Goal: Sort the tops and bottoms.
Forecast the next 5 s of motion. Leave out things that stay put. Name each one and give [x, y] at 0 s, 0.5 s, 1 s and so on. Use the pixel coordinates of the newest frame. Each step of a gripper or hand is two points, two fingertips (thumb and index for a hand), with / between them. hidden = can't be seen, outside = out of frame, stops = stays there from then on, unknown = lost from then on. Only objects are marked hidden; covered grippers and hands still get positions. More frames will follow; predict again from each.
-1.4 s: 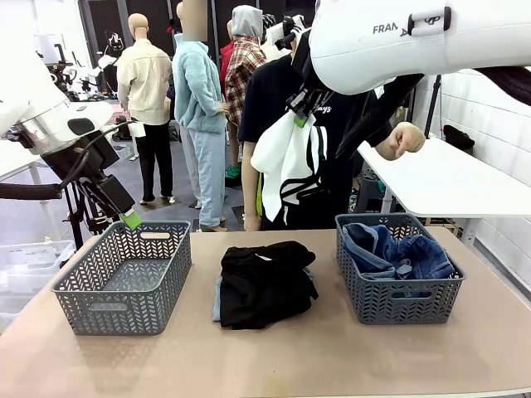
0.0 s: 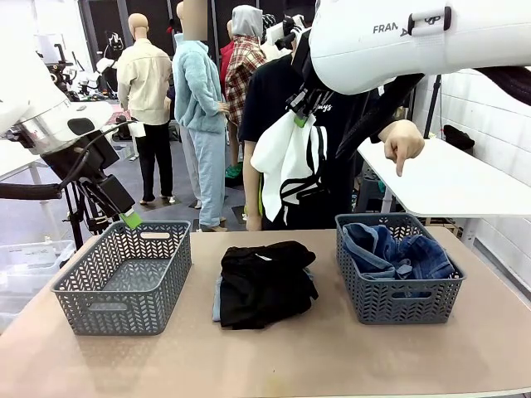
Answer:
white top with black trim: [290, 165] [335, 170] [380, 176] [425, 181] [405, 209] [392, 236] [396, 250] stops
hand on the left: [258, 235]/[253, 244] [257, 235]/[252, 243] [256, 235]/[251, 243] [256, 235]/[251, 243] [257, 234]/[252, 242] [257, 233]/[252, 241] [257, 232]/[252, 238] [257, 232]/[252, 239] [256, 233]/[251, 241] [250, 235]/[245, 242] [239, 237]/[234, 245]
hand on the right: [390, 158]/[399, 176] [380, 165]/[387, 179] [370, 172]/[375, 182] [359, 180]/[363, 186] [351, 211]/[355, 218] [347, 231]/[350, 239] [348, 231]/[352, 240] [347, 232]/[350, 240] [345, 232]/[348, 241] [339, 233]/[342, 242] [329, 235]/[332, 244]
robot's right gripper: [301, 124]/[299, 125] [309, 119]/[307, 120] [419, 112]/[417, 114] [443, 139]/[441, 140] [420, 154]/[418, 155] [391, 214]/[389, 215] [390, 240]/[387, 243] [409, 218]/[391, 227] [415, 194]/[387, 208] stops

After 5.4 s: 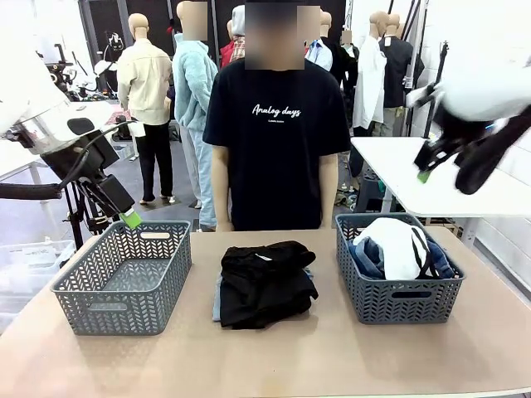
robot's left gripper: [135, 225]/[115, 214] [135, 225]/[115, 214] [171, 220]/[151, 204] [235, 220]/[216, 201] [237, 218]/[217, 198] [263, 245]/[246, 225] [278, 255]/[262, 235] [280, 261]/[260, 242] [280, 273]/[261, 253] [284, 274]/[266, 254] [283, 271]/[269, 257]
robot's right gripper: [452, 172]/[419, 184] [491, 172]/[457, 178] [482, 177]/[450, 181] stops

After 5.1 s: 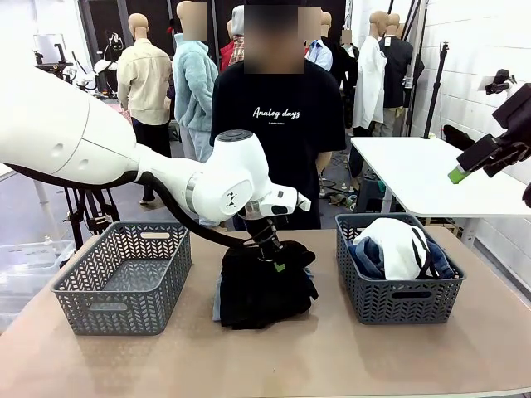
black garment: [266, 284] [266, 284] [266, 284] [266, 283] [266, 272] [244, 238] [241, 212] [237, 187] stops
robot's left gripper: [282, 270]/[270, 257] [277, 264]/[274, 261] [275, 261]/[273, 260] [276, 260]/[274, 258] [265, 208]/[263, 207] [240, 131]/[238, 130] [230, 89]/[228, 87] [227, 67]/[224, 65] stops

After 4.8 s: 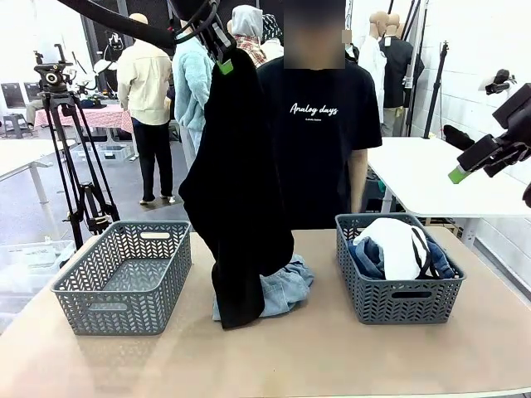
black garment: [237, 188] [237, 188] [237, 188] [237, 188] [237, 188] [238, 185] [277, 158] [345, 125] [370, 121] [382, 113] [392, 121]
hand on the right: [351, 226]/[355, 235] [365, 201]/[370, 214] [380, 176]/[386, 193] [391, 156]/[398, 177] [391, 158]/[398, 178] [390, 159]/[398, 179] [391, 160]/[400, 180] [395, 160]/[404, 180] [398, 160]/[406, 179] outside outside
robot's left gripper: [228, 69]/[226, 67] [228, 69]/[226, 67] [228, 69]/[226, 67] [228, 69]/[226, 67] [228, 69]/[226, 67] [228, 69]/[226, 67] [272, 13]/[270, 11] outside outside outside outside
robot's right gripper: [484, 176]/[452, 180] [484, 176]/[452, 180] [484, 176]/[452, 180] [484, 176]/[452, 180] [497, 166]/[464, 170] outside/[520, 167] stops

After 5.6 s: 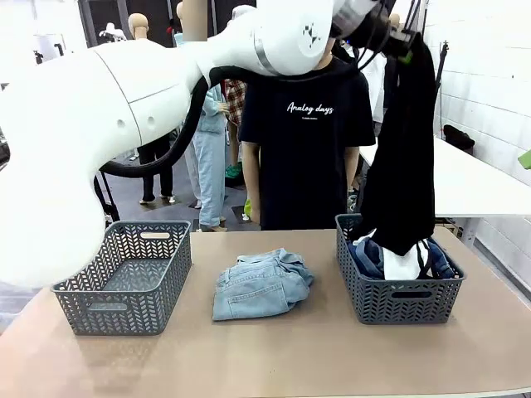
white top with black trim: [399, 253] [400, 255] [402, 256] [403, 256] [404, 259] [404, 262] stops
black garment: [400, 159] [398, 179] [395, 192] [391, 207] [388, 223] [388, 232] stops
robot's left gripper: [407, 63]/[404, 62] [398, 112]/[395, 111] [394, 129]/[391, 128] [390, 170]/[387, 169] [386, 229]/[383, 228] [388, 232]/[385, 231] [399, 264]/[397, 263] [404, 235]/[393, 230] [411, 234]/[387, 222] stops

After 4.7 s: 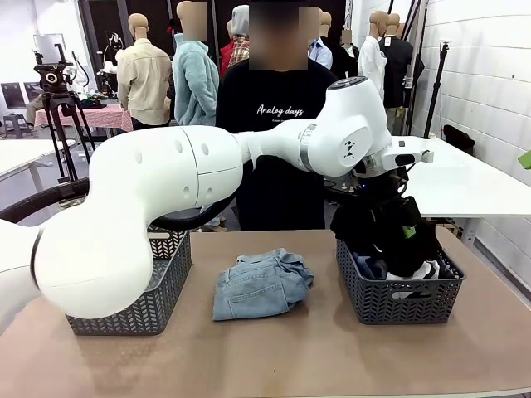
robot's left gripper: [413, 234]/[384, 219] [413, 234]/[384, 219] [413, 234]/[384, 219] [413, 233]/[384, 218] [377, 185]/[351, 168] [263, 236]/[239, 221] [234, 225]/[203, 210] [234, 233]/[205, 217] [175, 237]/[143, 223] [159, 236]/[126, 222] [159, 235]/[127, 221]
robot's right gripper: outside/[521, 165] outside/[521, 165] outside/[521, 165] outside/[521, 165] outside/[521, 165] outside/[521, 165] outside/[521, 165] outside/[521, 165] outside/[521, 165] outside/[521, 165] [446, 158]/[427, 156]

